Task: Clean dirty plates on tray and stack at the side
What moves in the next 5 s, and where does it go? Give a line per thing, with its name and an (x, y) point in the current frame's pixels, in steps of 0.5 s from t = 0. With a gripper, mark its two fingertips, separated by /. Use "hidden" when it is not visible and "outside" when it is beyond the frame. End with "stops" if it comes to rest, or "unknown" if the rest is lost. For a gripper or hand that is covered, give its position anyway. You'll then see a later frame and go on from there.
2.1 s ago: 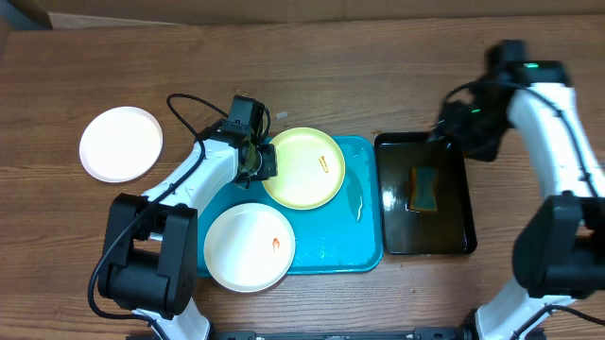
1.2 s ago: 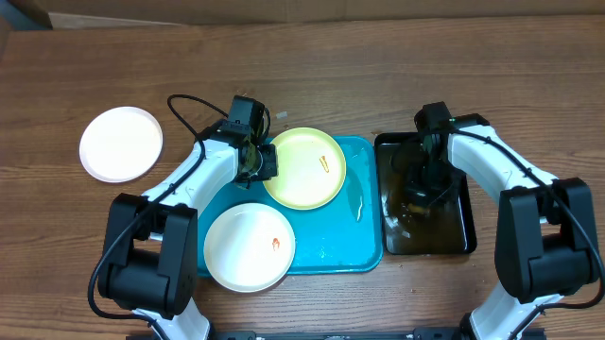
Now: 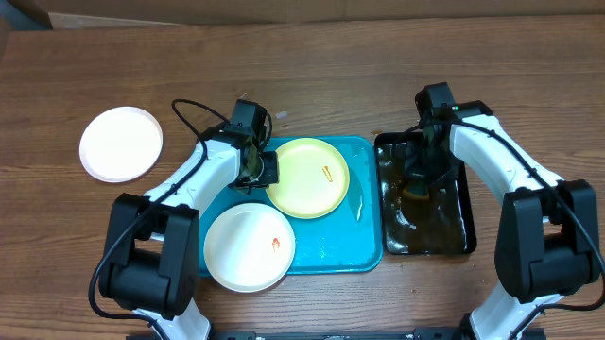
yellow plate: (308, 178) (314, 177) (316, 177) (320, 177) (324, 178) (324, 178) (324, 179) (321, 182) (318, 191) stops
green and yellow sponge: (416, 186) (423, 183) (421, 184) (392, 172) (363, 160) (352, 165) (352, 173) (348, 176) (323, 168) (382, 165) (427, 175)
robot's left gripper: (266, 180)/(266, 180) (270, 174)/(272, 174) (273, 170)/(273, 170) (278, 173)/(287, 174) stops
robot's right gripper: (420, 178)/(420, 178) (424, 167)/(424, 167) (427, 176)/(427, 176) (397, 151)/(398, 151) (353, 149)/(353, 149) (355, 160)/(355, 159) (350, 169)/(355, 167) (349, 175)/(349, 175) (319, 176)/(319, 176) (390, 148)/(390, 148) (427, 174)/(430, 175)

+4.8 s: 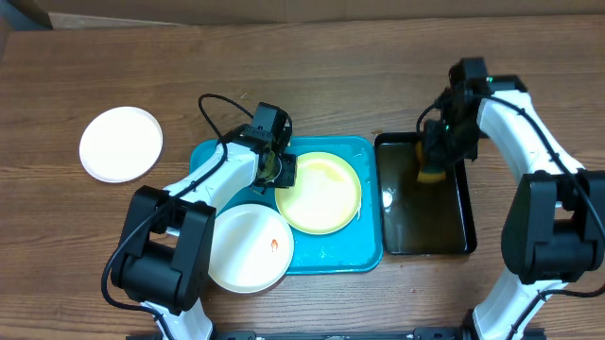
yellow plate: (318, 193) (318, 193) (320, 191) (319, 159) (320, 134) (357, 126) (423, 131) (417, 129) (378, 117) (250, 80) (155, 119)
green and yellow sponge: (431, 163) (426, 179) (426, 178) (426, 178) (426, 178) (426, 178) (426, 178) hidden hidden (426, 178) (426, 178)
robot's left gripper: (279, 177)/(288, 177) (276, 182)/(287, 182) (280, 188)/(281, 188) (275, 156)/(275, 156) (278, 127)/(279, 127) (317, 112)/(317, 112) (383, 103)/(383, 103) (426, 99)/(426, 99) (353, 98)/(354, 98) (191, 95)/(192, 95) (67, 160)/(67, 160)
robot's right gripper: (429, 160)/(429, 160) (423, 167)/(440, 172) (441, 123)/(482, 140) (442, 116)/(482, 133) (442, 116)/(482, 133) (447, 100)/(486, 117) (532, 103)/(563, 135) (537, 104)/(568, 137) stops

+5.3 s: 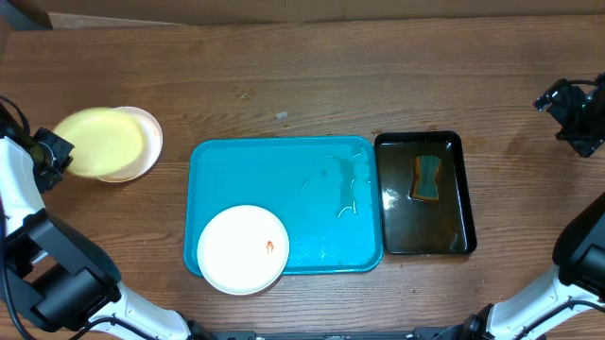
yellow plate: (98, 143) (76, 180) (67, 195) (67, 195) (67, 195) (67, 195) (71, 195) (83, 184) (106, 146) (121, 143) (121, 143)
robot's left gripper: (62, 169)/(67, 161) (112, 163)/(132, 139) (106, 161)/(122, 147) (94, 169)/(103, 159) (98, 172)/(107, 163) (100, 172)/(105, 166) (104, 174)/(107, 172) (111, 150)/(111, 150) (139, 113)/(140, 112) (150, 137)/(170, 121) (197, 183)/(218, 173)

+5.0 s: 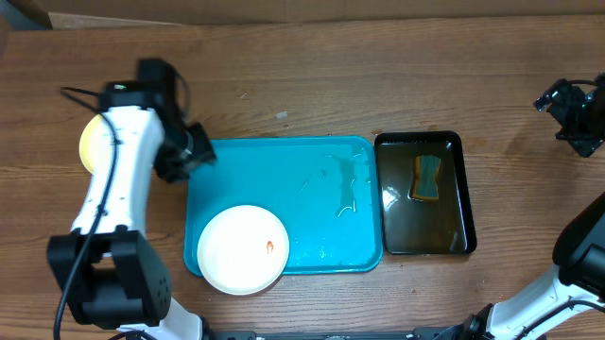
white plate: (243, 249) (243, 249) (243, 249) (246, 249) (251, 248) (265, 213) (281, 180) (297, 177) (304, 177) stops
robot's left gripper: (193, 179)/(214, 168) (205, 217)/(226, 208) (191, 225)/(212, 215) (201, 243)/(220, 234) (207, 245)/(221, 238) (221, 229)/(223, 228) (241, 187)/(243, 186) (259, 174)/(262, 174) (264, 172)/(267, 171) stops
robot's right gripper: (537, 104)/(568, 137) (537, 104)/(568, 137) (537, 104)/(568, 137) (537, 104)/(568, 137) (537, 104)/(568, 137) (537, 104)/(568, 137) (537, 104)/(568, 137) (537, 104)/(568, 137) (537, 104)/(568, 137) (532, 105)/(562, 138) (466, 134)/(481, 145)

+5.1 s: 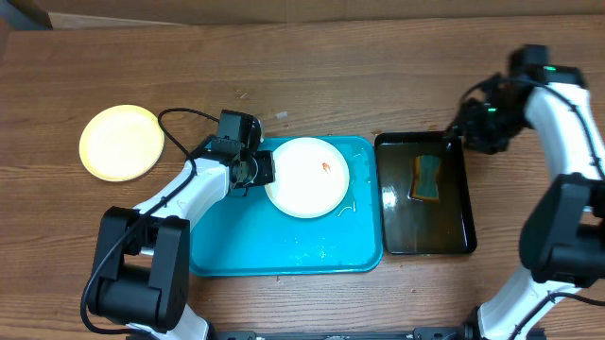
robot's right gripper: (442, 137)/(460, 146) (422, 145)/(447, 149) (414, 172)/(434, 176) (419, 185)/(431, 187) (414, 172)/(440, 178) (414, 169)/(439, 175) (414, 168)/(438, 174) (418, 172)/(435, 175) (417, 180)/(440, 185) (420, 182)/(434, 186) (425, 182)/(428, 182)

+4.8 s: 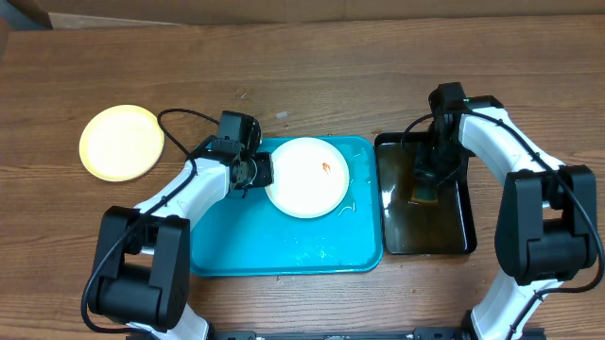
green and yellow sponge: (425, 182) (425, 180) (426, 175) (419, 163) (401, 144) hidden hidden (321, 175) (370, 152) (408, 160) (431, 162)
robot's right gripper: (421, 181)/(432, 184) (428, 175)/(428, 175) (429, 169)/(429, 169) (432, 162)/(432, 162) (342, 144)/(342, 144) (332, 158)/(332, 158) (329, 167)/(329, 167) (301, 181)/(301, 181) (387, 150)/(387, 150) (429, 164)/(434, 164) (428, 125)/(465, 131)

